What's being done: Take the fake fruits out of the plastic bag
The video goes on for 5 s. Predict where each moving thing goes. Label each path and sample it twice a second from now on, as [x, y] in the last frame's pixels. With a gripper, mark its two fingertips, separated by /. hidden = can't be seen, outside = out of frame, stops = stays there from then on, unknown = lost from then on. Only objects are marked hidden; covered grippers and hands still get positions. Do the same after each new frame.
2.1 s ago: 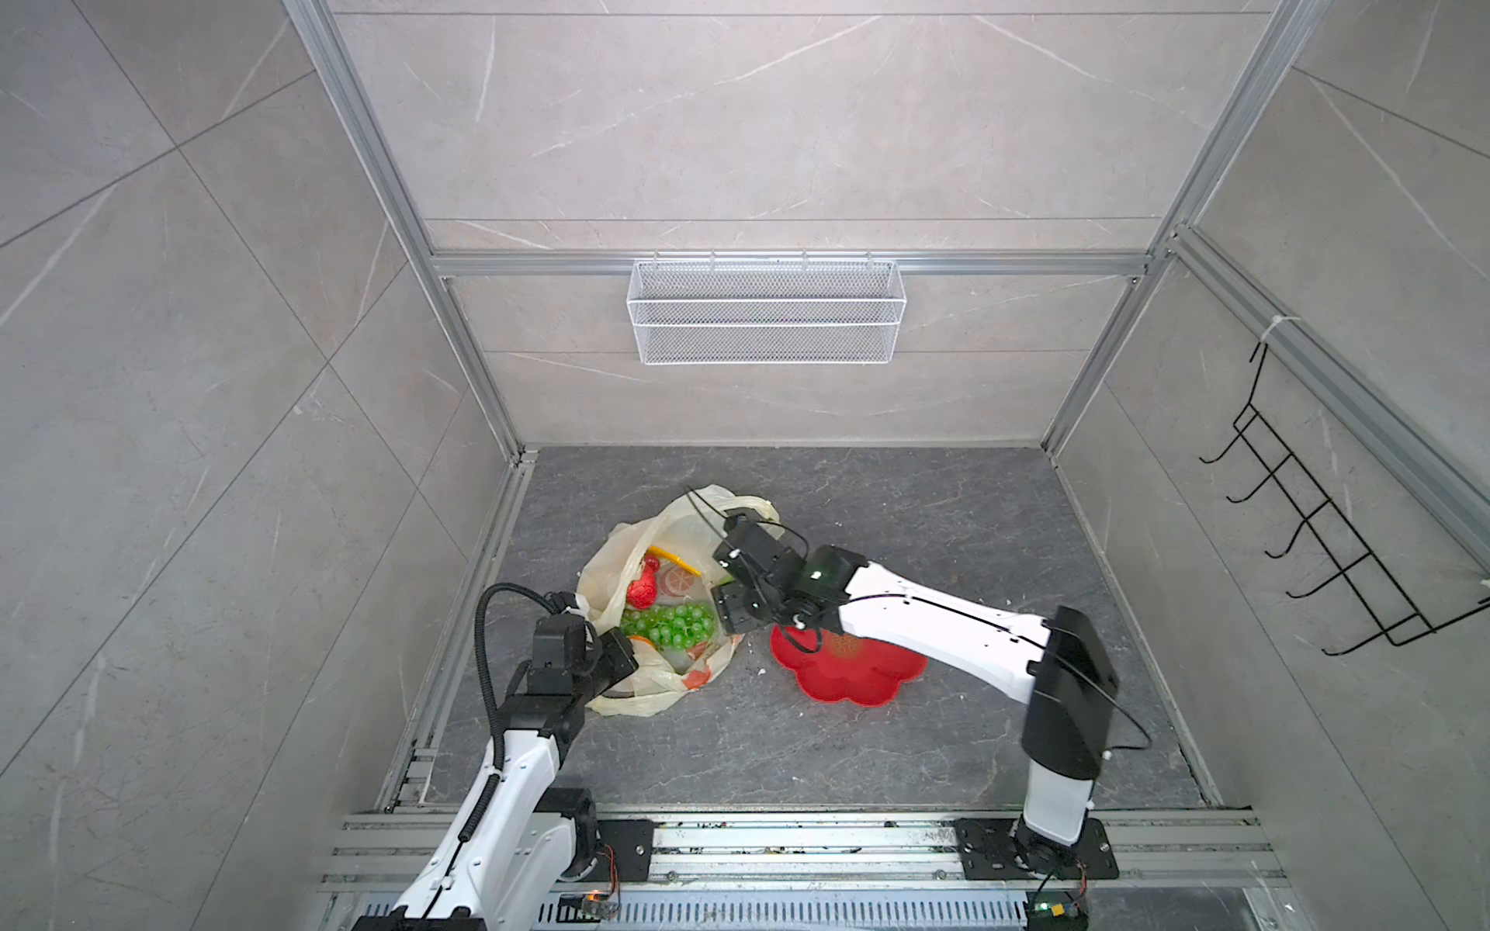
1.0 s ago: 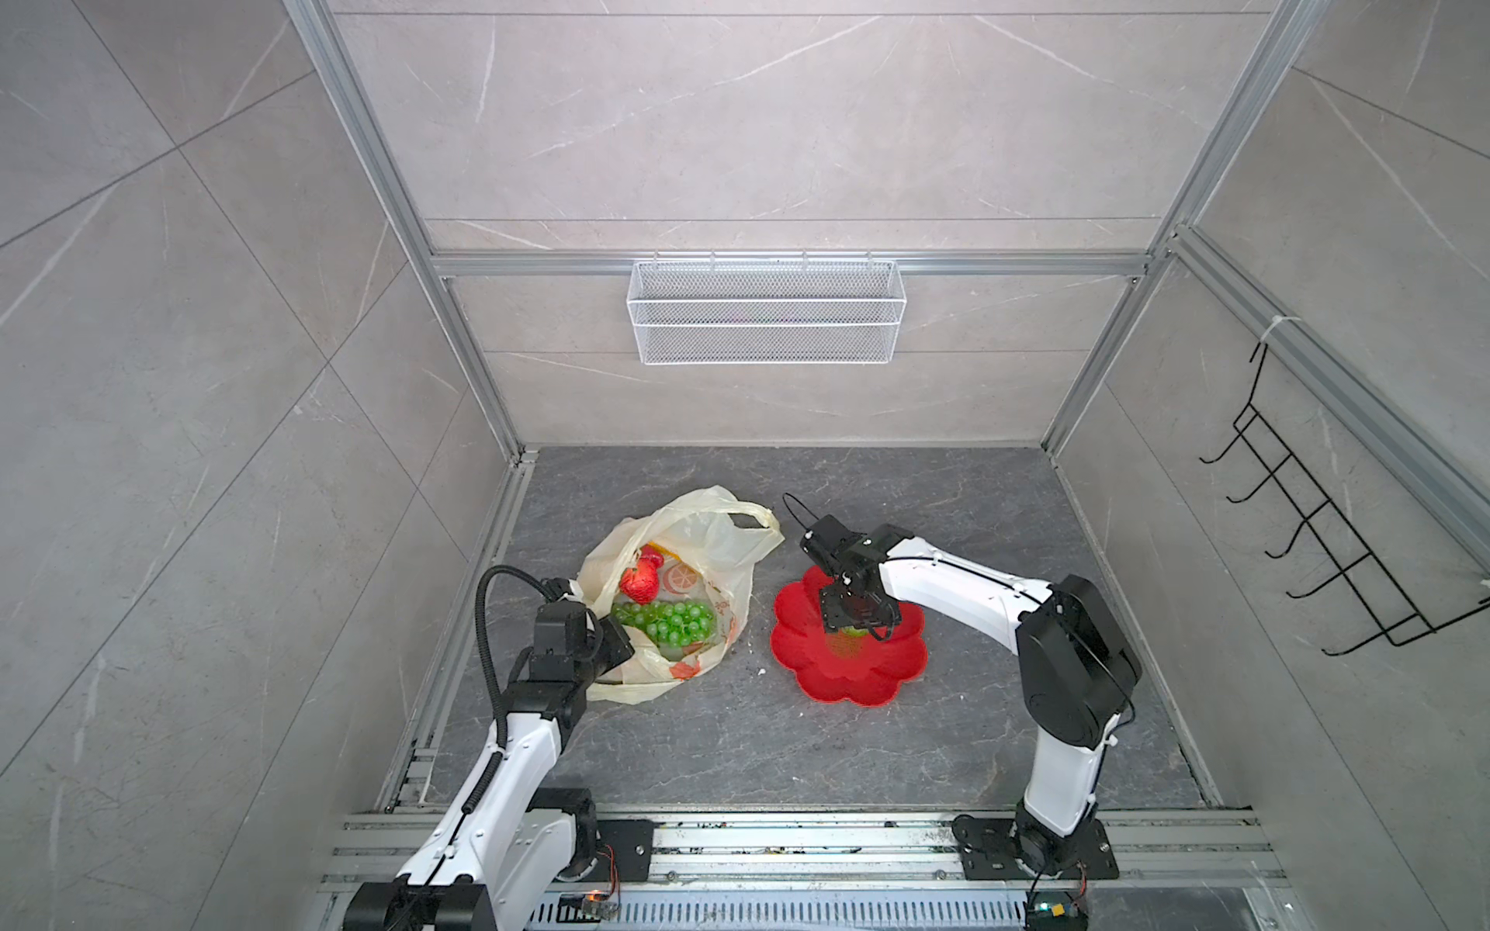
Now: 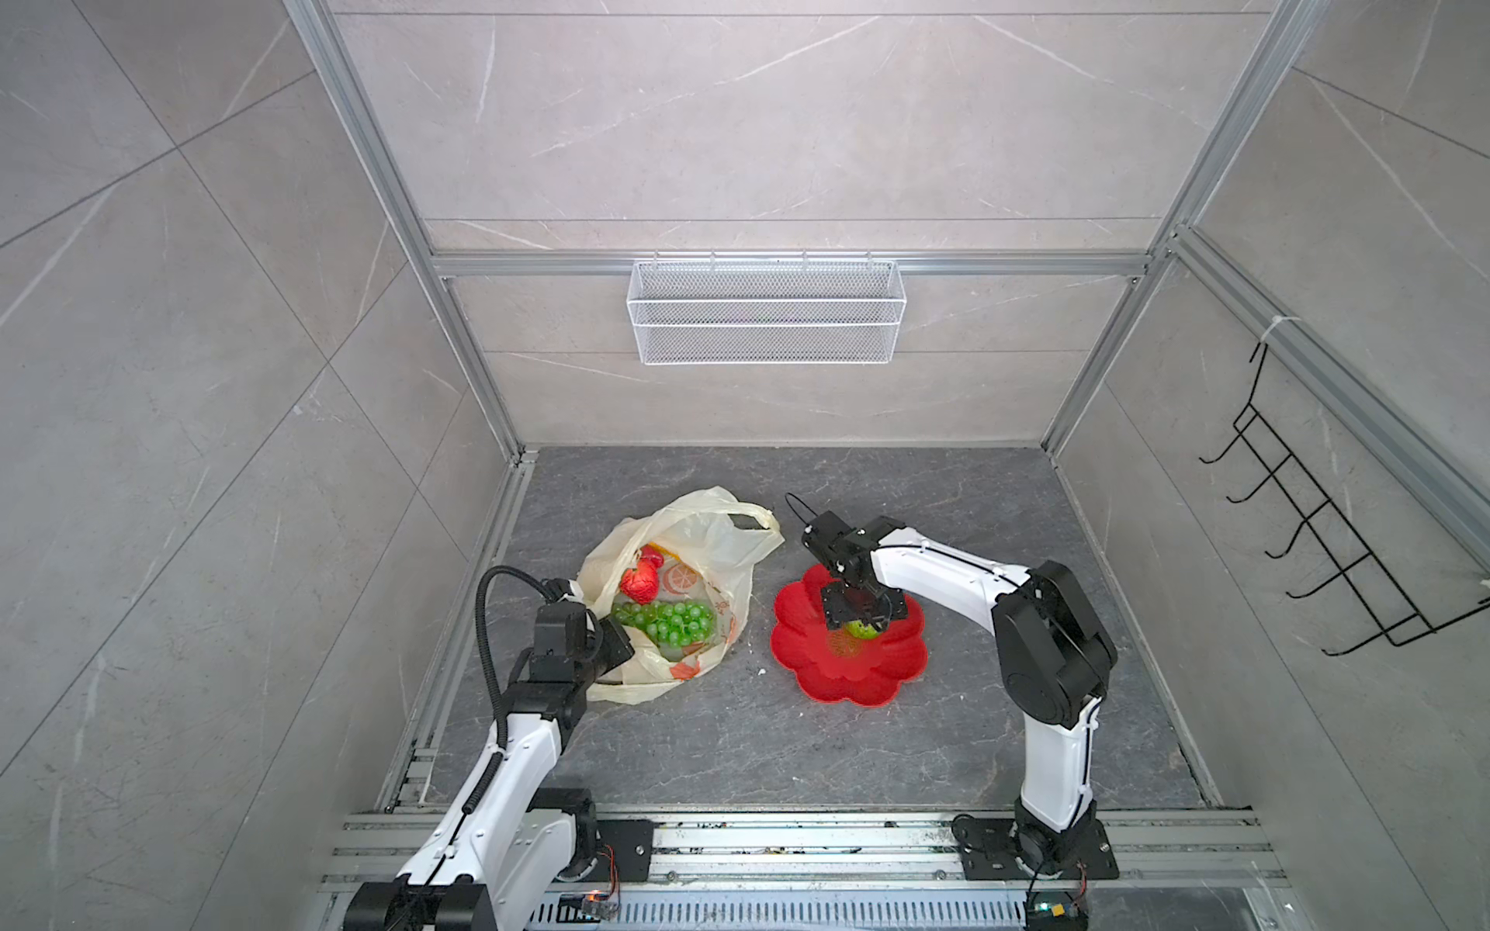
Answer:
cream plastic bag: [670, 594] [670, 594] [668, 596] [664, 613] stops
left gripper: [615, 624]/[622, 631] [615, 624]/[622, 631] [612, 628]/[619, 635] [605, 654]/[612, 661] [608, 662]/[615, 669] stops
right gripper: [836, 624]/[887, 624] [836, 621]/[889, 621] [782, 607]/[834, 598] [660, 642]/[684, 632] [645, 680]/[636, 646] [646, 681]/[636, 649] [643, 680]/[636, 647] [617, 668]/[636, 638] [610, 668]/[638, 649] [616, 671]/[644, 654] [635, 675]/[662, 661]

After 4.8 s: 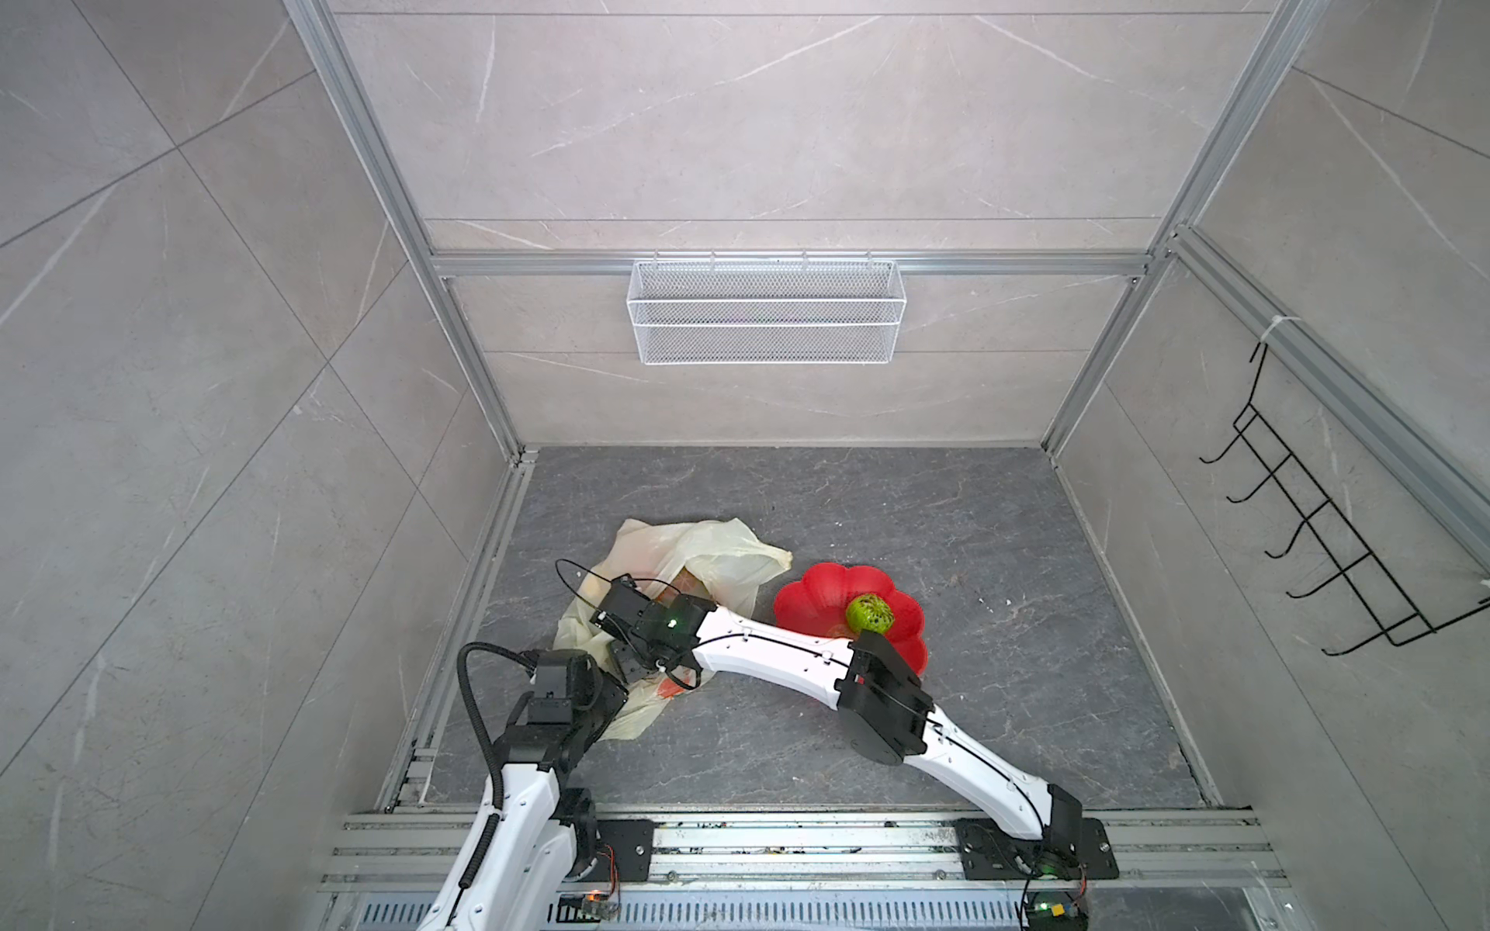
cream plastic bag: [656, 619] [663, 605] [669, 595] stops
left gripper: [610, 675]/[617, 682] [615, 652]/[622, 659] [619, 634]/[626, 641] [622, 619]/[629, 626] stops
right gripper: [624, 673]/[649, 659] [652, 677]/[680, 666] [739, 649]/[772, 644] [810, 624]/[847, 624] [796, 628]/[836, 631] [795, 627]/[836, 631] [792, 626]/[840, 631] [782, 634]/[832, 636] [775, 640]/[824, 641] [775, 642]/[824, 642] [699, 622]/[738, 618]

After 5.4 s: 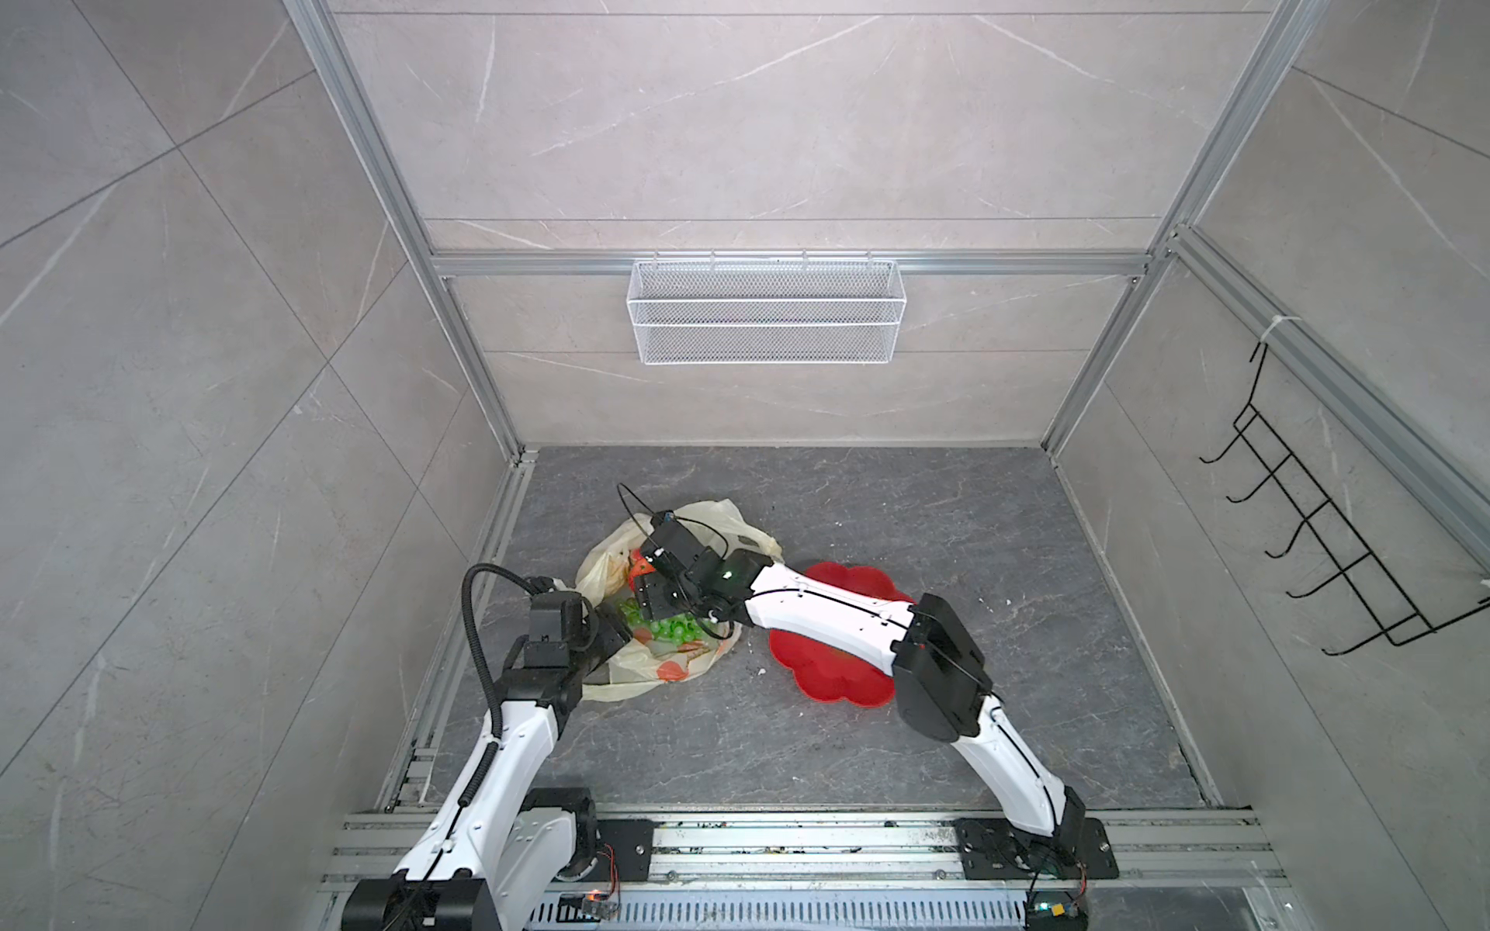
red apple: [645, 575] hidden hidden hidden hidden [752, 610] hidden hidden hidden [854, 666] [854, 665]
right gripper: [643, 607]/[675, 600] [627, 594]/[662, 587] [633, 595]/[664, 587] [637, 598]/[668, 588] [691, 614]/[719, 597] [760, 639]/[787, 615] [827, 675]/[857, 658] [847, 684]/[878, 666] [838, 683]/[878, 666] [827, 682]/[873, 664] [799, 672]/[843, 654]

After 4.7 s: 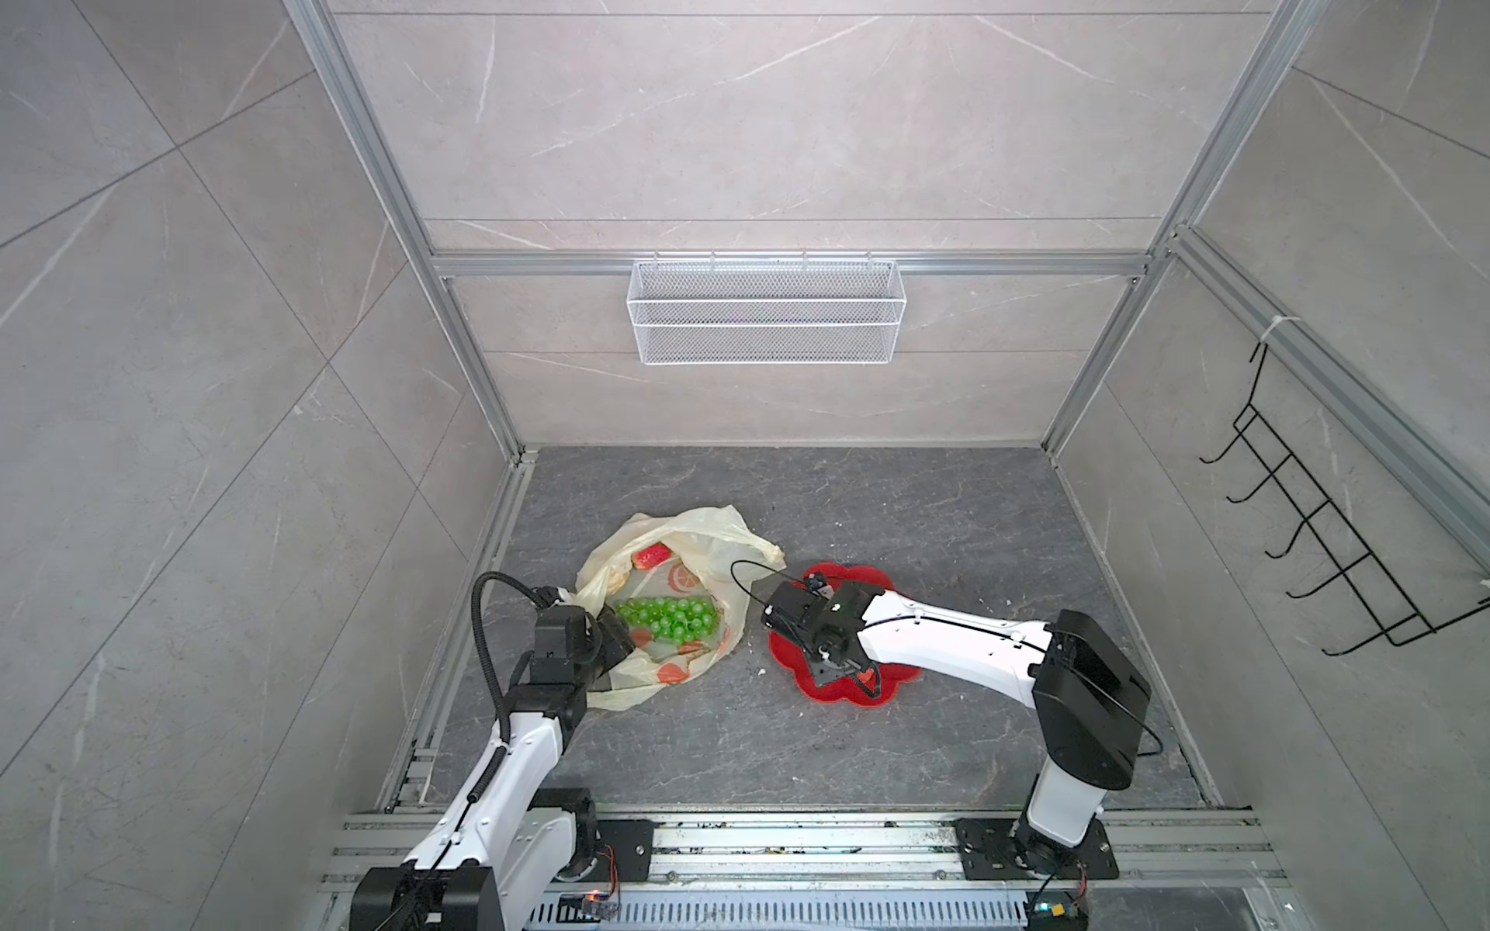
beige pear: hidden hidden hidden hidden hidden hidden hidden hidden [638, 598] [678, 603] hidden
left gripper: [612, 614]/[619, 621] [612, 614]/[619, 621] [608, 617]/[615, 624] [599, 633]/[606, 640] [592, 647]/[599, 654] [597, 653]/[604, 660] [615, 650]/[622, 657] [610, 652]/[617, 659] [601, 642]/[608, 649] stops
right gripper: [819, 682]/[868, 663] [782, 664]/[821, 647] [717, 639]/[751, 625] [659, 624]/[690, 610] [613, 608]/[641, 596] [616, 595]/[643, 585] [620, 601]/[635, 579] [621, 605]/[632, 577] [633, 606]/[627, 578] [673, 619]/[665, 591] [733, 633]/[722, 607]

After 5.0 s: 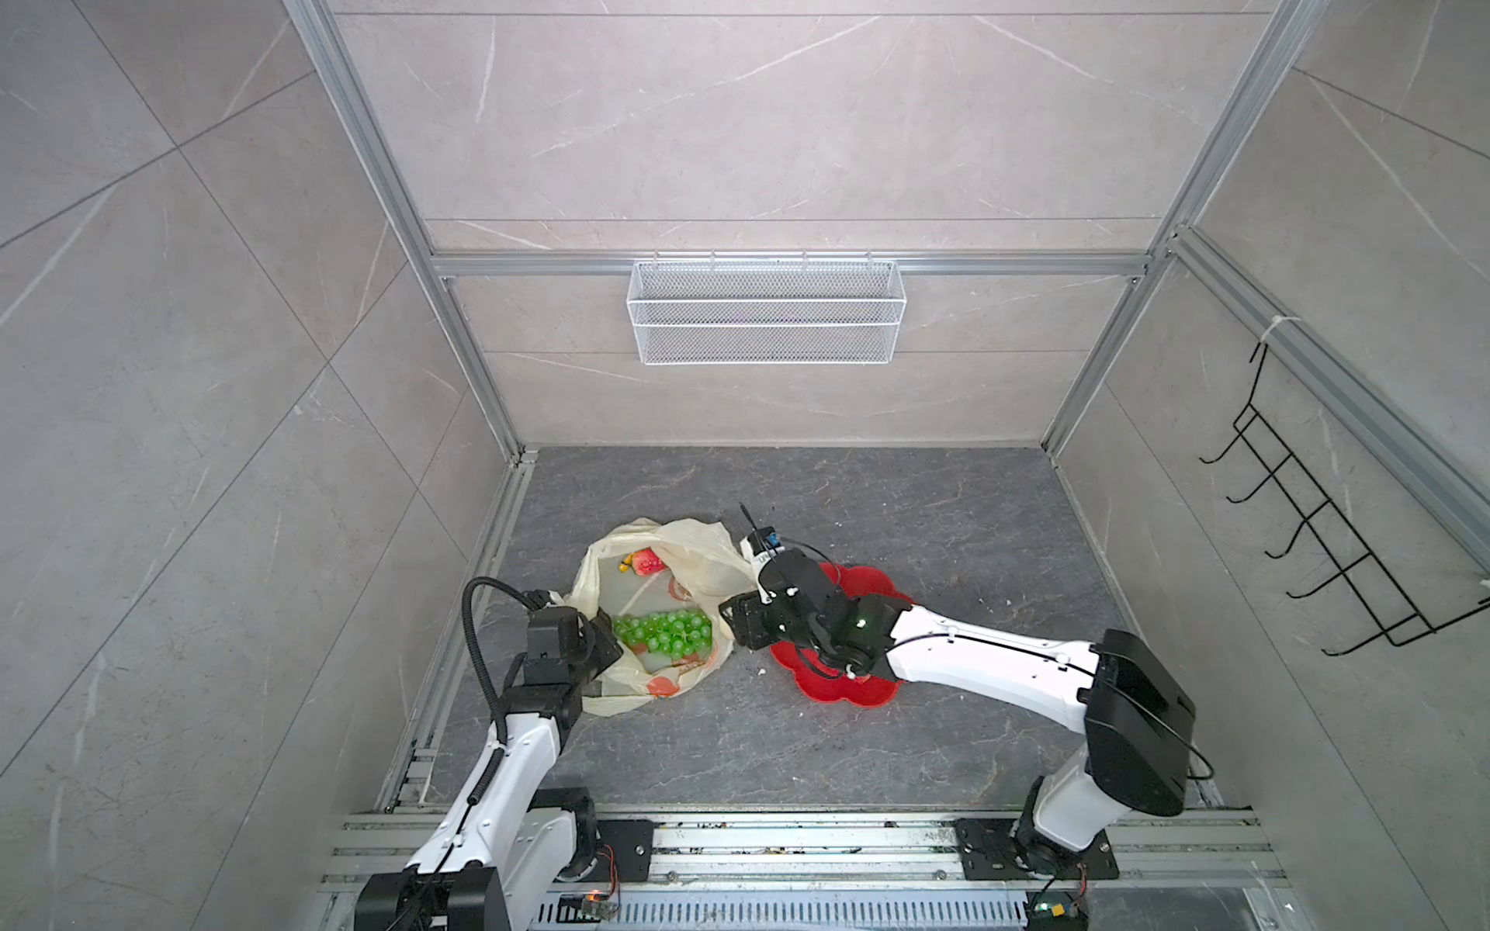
right gripper: [733, 633]/[722, 607] [798, 656]/[789, 626] [794, 661]/[787, 628] [789, 658]/[792, 626] [785, 654]/[796, 624] [783, 654]/[792, 622] [778, 656]/[780, 622] [739, 651]/[729, 616] [685, 673]/[672, 639] [664, 716]/[652, 687] [666, 717]/[654, 689]

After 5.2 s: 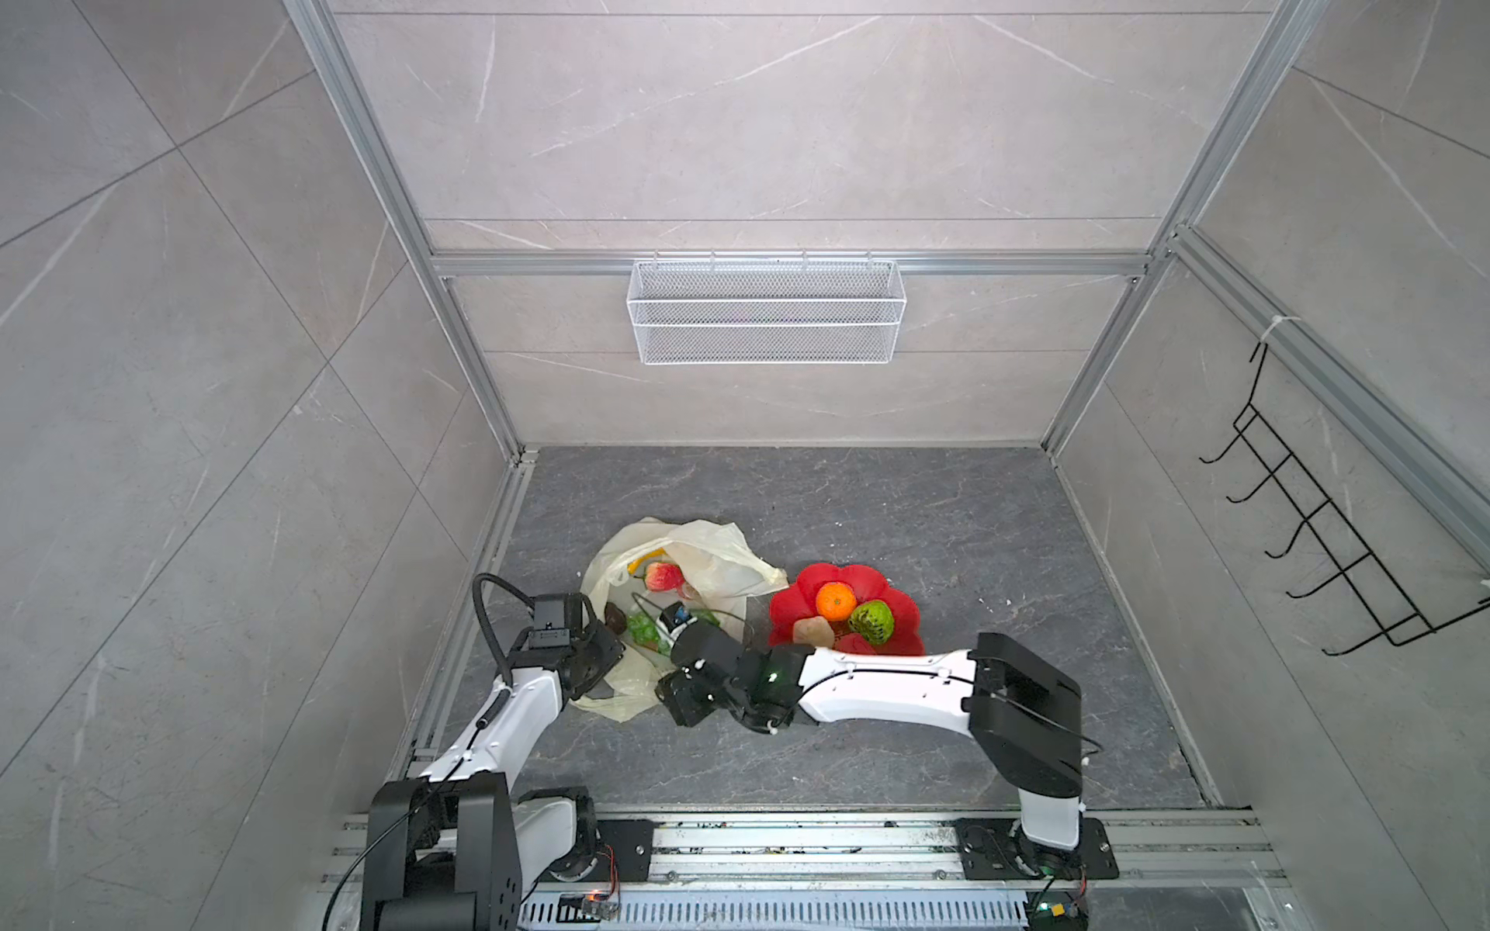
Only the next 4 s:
dark brown fruit: [610, 617] [603, 621] [598, 619] [598, 617] [591, 619] [595, 621] [618, 618] [674, 613] [775, 611]
right gripper: [668, 708]/[656, 680] [640, 656]/[626, 628] [610, 638]/[596, 607] [600, 636]/[590, 606] [591, 637]/[580, 609] [595, 640]/[586, 611] [622, 638]/[618, 606] [676, 633]/[680, 602] [772, 630]/[784, 598]

